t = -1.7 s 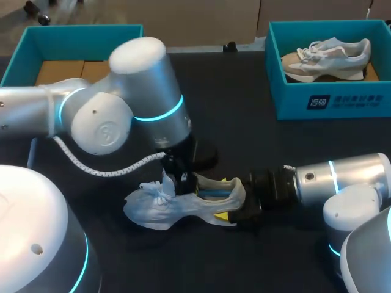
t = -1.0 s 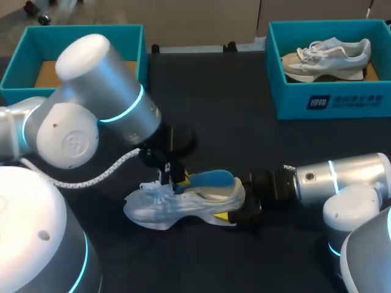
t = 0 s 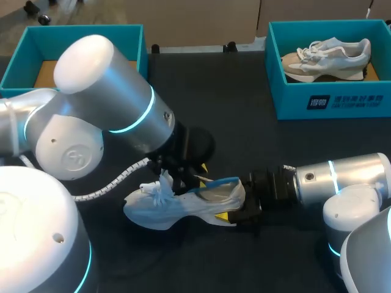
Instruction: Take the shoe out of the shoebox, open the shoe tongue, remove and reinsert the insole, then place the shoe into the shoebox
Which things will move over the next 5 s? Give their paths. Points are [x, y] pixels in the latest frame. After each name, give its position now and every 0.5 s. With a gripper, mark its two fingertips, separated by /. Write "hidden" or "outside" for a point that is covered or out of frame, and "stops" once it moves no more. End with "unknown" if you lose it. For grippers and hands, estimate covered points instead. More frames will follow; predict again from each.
blue and black insole: [188, 193] [188, 194] [189, 194] [189, 194] [189, 194] [195, 189] [208, 178] [223, 160] [226, 139] [216, 121] [211, 75]
robot's left gripper: [203, 173]/[202, 186] [208, 182]/[208, 183] [206, 175]/[206, 200] [207, 179]/[208, 198] [208, 181]/[211, 199] [208, 184]/[209, 193] [222, 178]/[222, 180] [247, 157]/[247, 159] [244, 129]/[244, 130] [231, 122]/[231, 124] [228, 65]/[228, 67]

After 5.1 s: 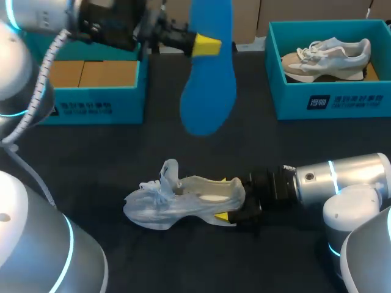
blue and black insole: [209, 63] [197, 62] [180, 62] [178, 69] [180, 73] stops
robot's left gripper: [221, 48]/[221, 50] [206, 47]/[206, 49] [190, 35]/[189, 37] [191, 47]/[190, 48] stops
robot's right gripper: [215, 215]/[214, 191] [215, 215]/[214, 191] [215, 215]/[214, 191] [215, 215]/[214, 191] [217, 217]/[216, 188] [230, 213]/[228, 183] [232, 199]/[232, 170] [225, 203]/[226, 174] [218, 206]/[220, 177] [219, 203]/[221, 173] [208, 188]/[208, 158]

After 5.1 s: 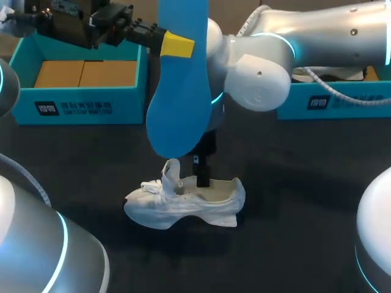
white sneaker: [185, 203] [185, 203] [185, 201] [180, 192] [178, 190] [186, 190] [199, 188] [208, 187] stops
robot's right gripper: [205, 187]/[206, 158] [202, 191]/[203, 164] [202, 189]/[203, 181] [198, 184]/[198, 183] [192, 190]/[193, 189] [195, 190]/[196, 190] [212, 193]/[214, 193] [216, 193]/[218, 193] [214, 191]/[221, 192] [211, 180]/[240, 186] [227, 160]/[252, 170]

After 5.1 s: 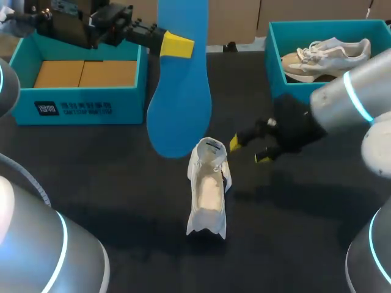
blue and black insole: [180, 73] [183, 43] [191, 20] [196, 37] [202, 54] [205, 71] [201, 86] [200, 100] [205, 109] [214, 112] [219, 110]
robot's left gripper: [192, 48]/[191, 50] [189, 16]/[189, 18] outside/[196, 3] [207, 45]/[207, 48] [205, 66]/[205, 69] [209, 79]/[209, 81] [206, 96]/[205, 97] [204, 107]/[204, 108] [209, 120]/[209, 121] [217, 119]/[217, 120] [225, 121]/[224, 122]
robot's right gripper: [231, 150]/[254, 160] [255, 132]/[267, 146] [258, 134]/[268, 148] [258, 133]/[268, 147] [258, 133]/[268, 148] [258, 133]/[268, 148] [262, 121]/[268, 137] [265, 105]/[270, 125] [261, 93]/[262, 117] [255, 89]/[260, 114] [235, 81]/[239, 108]

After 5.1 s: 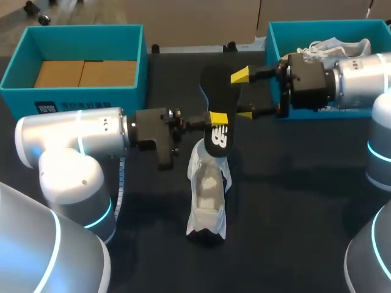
blue and black insole: [220, 109] [221, 109] [222, 109] [222, 107] [223, 107] [225, 107] [230, 120] [229, 126] stops
robot's left gripper: [226, 121]/[226, 121] [231, 119]/[230, 120] [231, 119]/[230, 120] [231, 119]/[230, 120] [231, 119]/[230, 120] [230, 116]/[228, 123] [204, 103]/[194, 123] [190, 94]/[178, 116] [213, 56]/[189, 77] [227, 34]/[196, 55] [252, 40]/[215, 54]
robot's right gripper: [232, 82]/[236, 109] [228, 90]/[231, 110] [227, 94]/[228, 107] [223, 96]/[224, 102] [225, 97]/[225, 101] [227, 100]/[227, 101] [231, 114]/[232, 115] [231, 120]/[231, 121] stops

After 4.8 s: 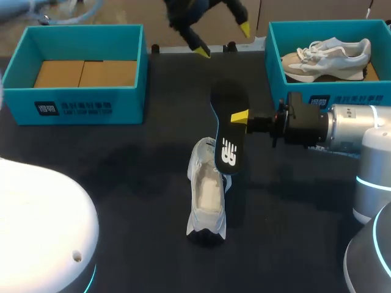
robot's left gripper: [245, 36]/[210, 54] [258, 45]/[218, 52] [257, 51]/[217, 51] [243, 53]/[203, 57] [228, 61]/[192, 76] [216, 67]/[190, 93] [207, 65]/[191, 97] [203, 81]/[193, 111] [212, 88]/[206, 116] [224, 97]/[222, 116] [229, 104]/[228, 113]

